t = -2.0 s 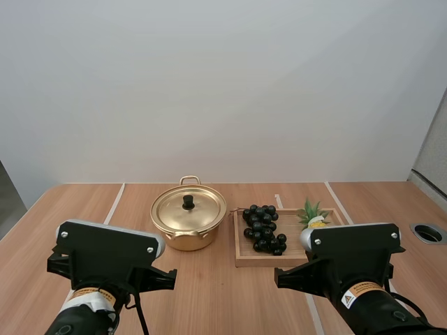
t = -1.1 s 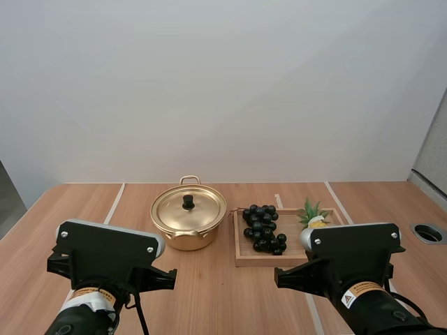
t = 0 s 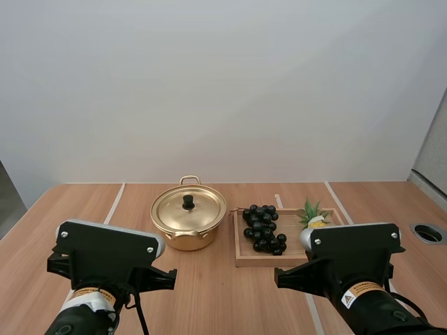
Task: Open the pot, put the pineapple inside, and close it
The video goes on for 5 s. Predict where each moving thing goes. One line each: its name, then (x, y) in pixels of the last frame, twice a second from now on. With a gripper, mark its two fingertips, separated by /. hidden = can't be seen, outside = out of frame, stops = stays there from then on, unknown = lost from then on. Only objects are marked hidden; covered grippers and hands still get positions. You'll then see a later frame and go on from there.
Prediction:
robot's left gripper: (130, 240)/(130, 240) (130, 240)/(130, 240) (130, 240)/(130, 240) (130, 240)/(130, 240) (130, 240)/(130, 240) (130, 240)/(130, 240) (130, 240)/(130, 240) (130, 240)/(130, 240) (130, 240)/(130, 240) (129, 240)/(130, 240) (104, 241)/(149, 249)

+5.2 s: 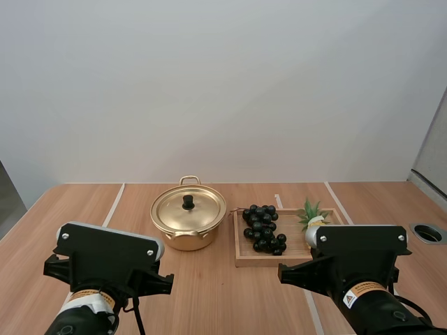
robot's left gripper: (104, 241)/(149, 249) (104, 242)/(149, 250) (81, 162)/(137, 171) outside/(94, 54) (126, 87)/(174, 100) (170, 148)/(201, 159) (175, 168)/(203, 177) (167, 170)/(195, 182) (172, 189)/(194, 202) (180, 188)/(198, 203) (185, 191)/(202, 206)
robot's right gripper: (317, 250)/(317, 250) (297, 252)/(337, 259) (314, 231)/(359, 224) (372, 144)/(439, 135) (385, 117)/outside (371, 158)/(437, 146) (350, 134)/(411, 120) (297, 149)/(337, 143) (294, 152)/(334, 147) (316, 150)/(358, 140) (318, 150)/(360, 140)

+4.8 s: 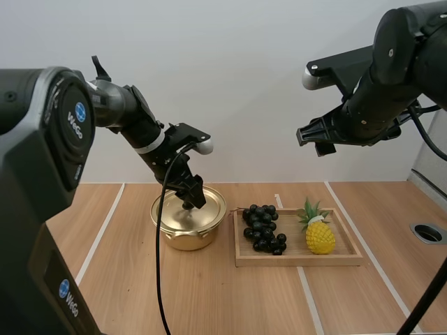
gold pot lid with black knob: (189, 208) (189, 208) (189, 208) (189, 208) (189, 208) (189, 208) (189, 208) (189, 208) (189, 208) (187, 208) (181, 169)
robot's left gripper: (185, 191)/(202, 206) (184, 196)/(202, 210) (180, 198)/(197, 213) (180, 198)/(196, 213) (180, 198)/(196, 213) (181, 196)/(197, 212) (182, 196)/(198, 211) (182, 196)/(198, 211) (184, 196)/(200, 211) (188, 202)/(195, 207) (184, 163)/(191, 169)
robot's right gripper: (318, 150)/(360, 140) (318, 150)/(360, 140) (320, 163)/(360, 159) (316, 174)/(355, 171) (310, 204)/(347, 201) (309, 200)/(346, 197) (309, 199)/(345, 196) stops

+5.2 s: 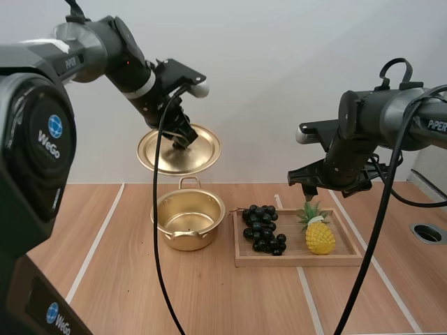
gold pot lid with black knob: (179, 149) (154, 4) hidden hidden hidden hidden hidden hidden hidden hidden hidden
yellow toy pineapple: (318, 230) (318, 230) (318, 230) (318, 230) (318, 230) (319, 230) (321, 230) (323, 230) (329, 185) (342, 75) (304, 87)
robot's left gripper: (183, 137)/(190, 143) outside outside outside outside outside outside outside outside outside outside
robot's right gripper: (308, 196)/(344, 193) (307, 195)/(344, 192) (305, 191)/(341, 189) (305, 191)/(340, 188) (300, 212)/(333, 209) (299, 224)/(331, 221) (301, 236)/(333, 234) (309, 236)/(337, 235) (306, 203)/(335, 204) (325, 81)/(362, 81) (331, 66)/(372, 66)

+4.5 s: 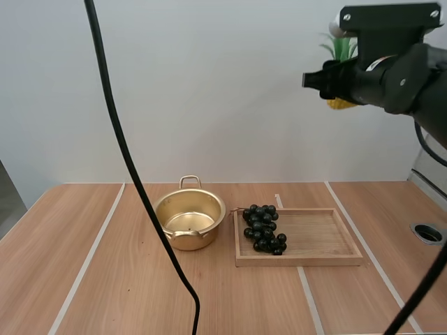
yellow toy pineapple: (342, 75) (304, 87) (266, 98) (190, 154) (182, 183) (191, 210) (194, 214) (194, 216) stops
robot's right gripper: (325, 81)/(362, 81) (331, 66)/(372, 66) (251, 106)/(282, 102) (175, 167)/(200, 156) (173, 194)/(194, 182) (184, 227)/(201, 212) (187, 231)/(203, 215) (186, 232)/(205, 214) (180, 184)/(202, 165) (232, 81)/(267, 77) (307, 26)/(354, 24)

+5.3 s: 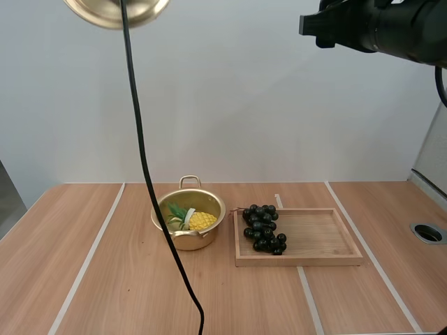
gold pot lid with black knob: (117, 0) (169, 91) (179, 138) (187, 178) (186, 192) (185, 202) (186, 207) stops
robot's left gripper: outside (168, 76)/(180, 79) (177, 142)/(187, 146) (190, 169)/(198, 172) (187, 181)/(195, 185) (186, 186)/(194, 190) (187, 196)/(195, 200) (197, 193)/(205, 198) (194, 196)/(202, 201) (190, 198)/(198, 203) (183, 201)/(204, 215)
robot's right gripper: (320, 20)/(370, 17) (319, 36)/(369, 30) (319, 42)/(368, 35) stops

